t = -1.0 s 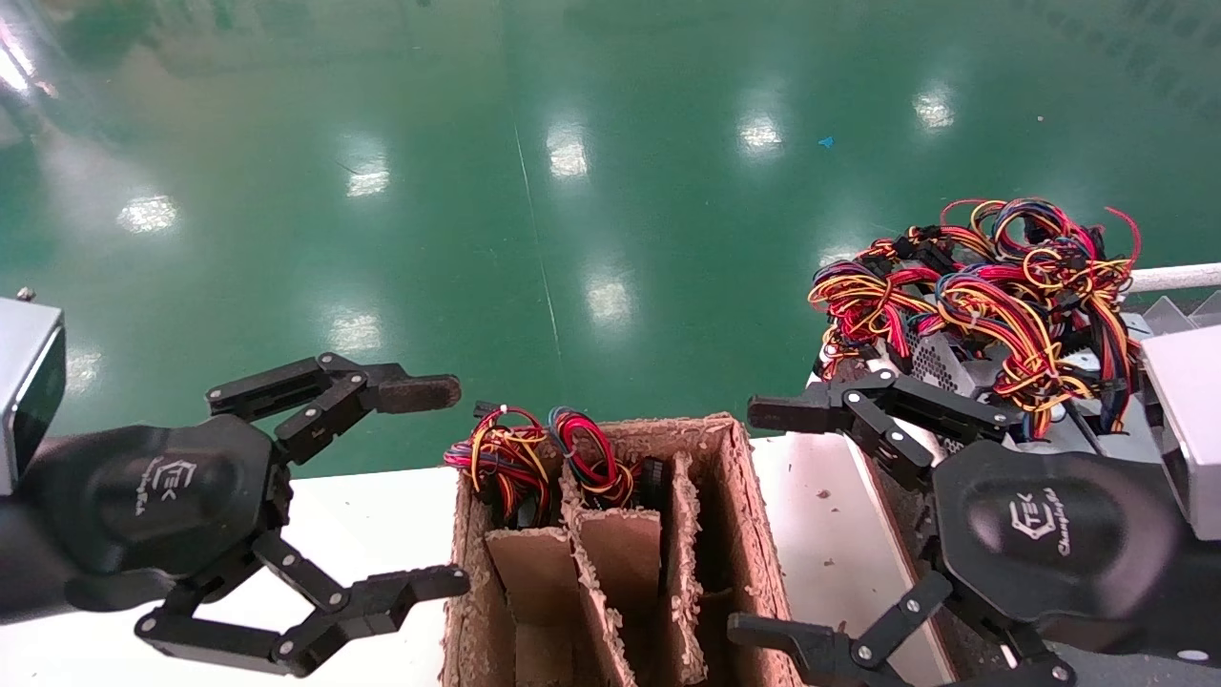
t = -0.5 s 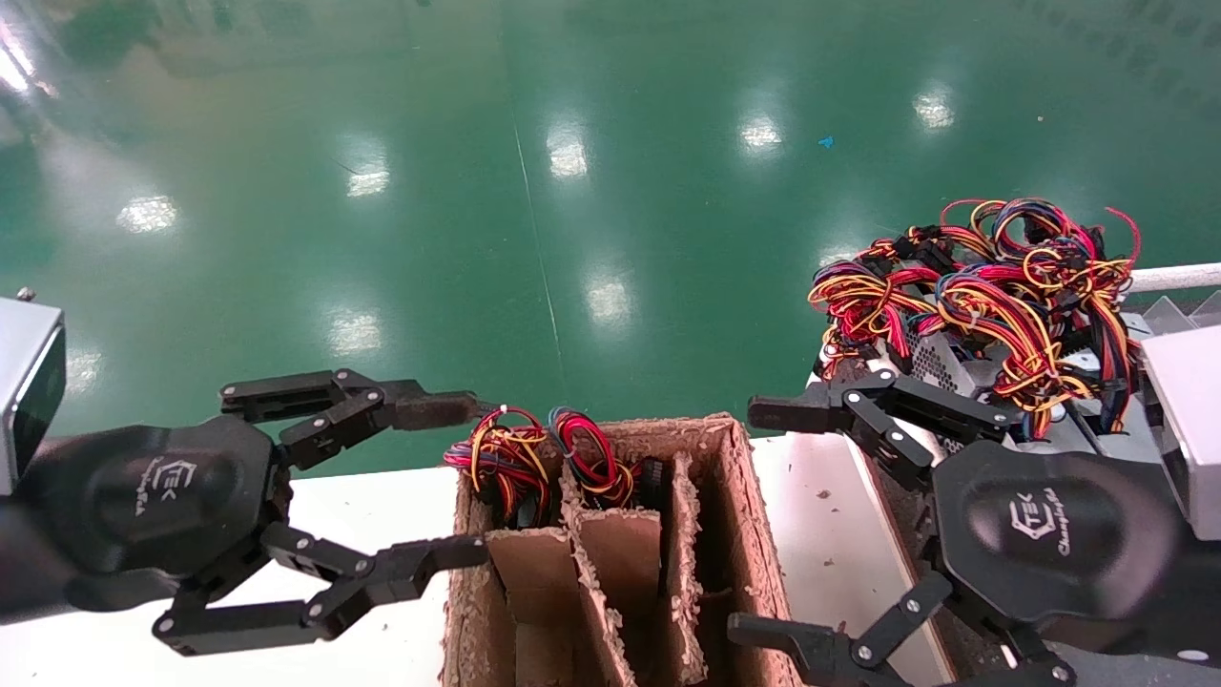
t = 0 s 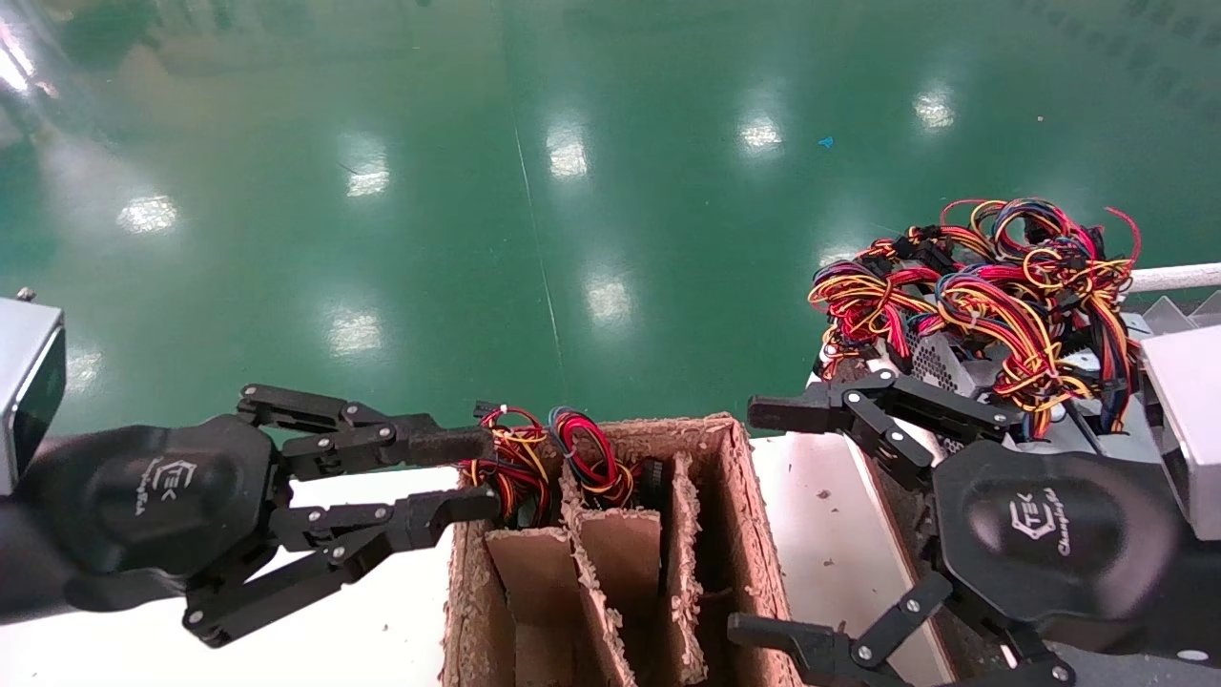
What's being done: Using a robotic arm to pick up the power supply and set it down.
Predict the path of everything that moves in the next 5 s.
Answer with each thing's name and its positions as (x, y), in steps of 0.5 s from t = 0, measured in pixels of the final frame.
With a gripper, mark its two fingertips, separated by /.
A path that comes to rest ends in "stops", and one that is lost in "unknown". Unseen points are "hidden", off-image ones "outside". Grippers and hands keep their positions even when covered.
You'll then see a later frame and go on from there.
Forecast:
grey power supply with coloured cables: (610, 485) (610, 485) (610, 485) (610, 485) (610, 485) (610, 485) (610, 485) (610, 484) (610, 478) (631, 431) (729, 295)
robot's left gripper: (485, 511)/(480, 433) (488, 480)/(487, 459) (488, 480)/(487, 459) (485, 511)/(480, 433) (467, 561)/(460, 399) (454, 585)/(446, 386) stops
robot's right gripper: (741, 656)/(743, 480) (741, 656)/(743, 480) (724, 602)/(737, 461) (669, 553)/(691, 457) (601, 532)/(625, 448) (564, 520)/(588, 444) (558, 511)/(577, 456) (559, 489)/(568, 467) (566, 457)/(569, 451) (593, 368)/(595, 364) (727, 147)/(730, 142)

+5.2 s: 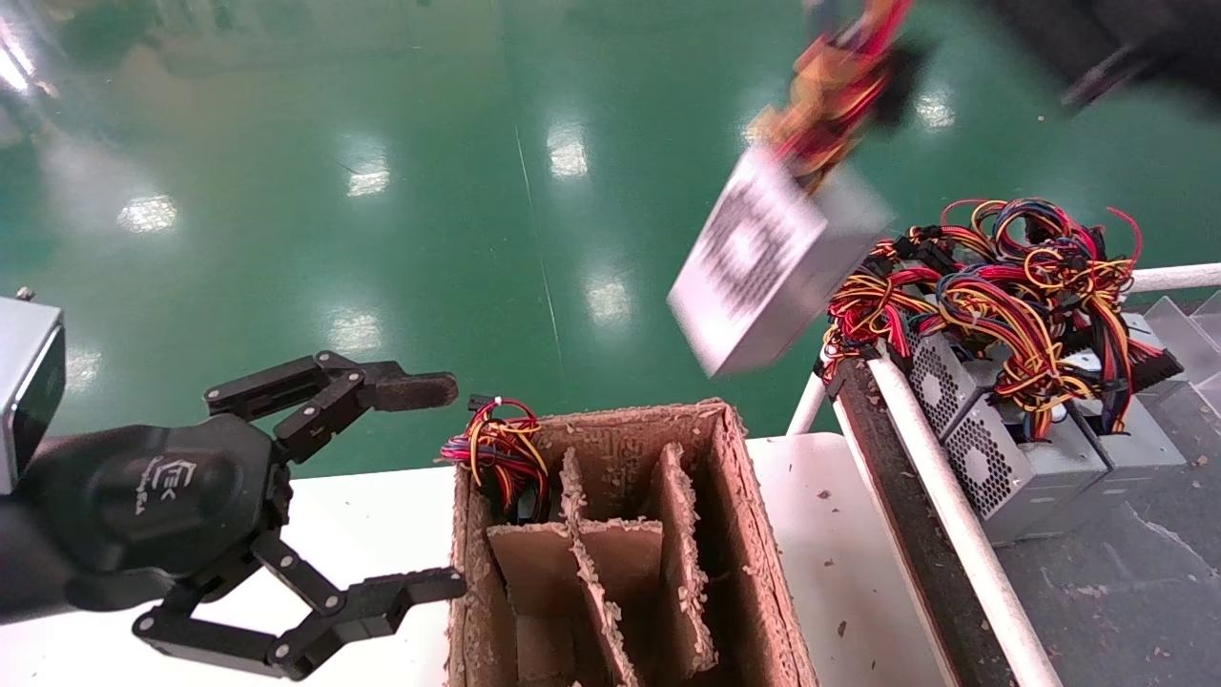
grey power supply with coloured cables: (788, 219) (1030, 111) hidden hidden hidden hidden (1179, 398) (1168, 395) stops
robot's right gripper: (865, 2)/outside outside outside outside outside outside outside outside (1172, 287)/outside (1024, 343)/(1078, 270) (937, 393)/(977, 305)

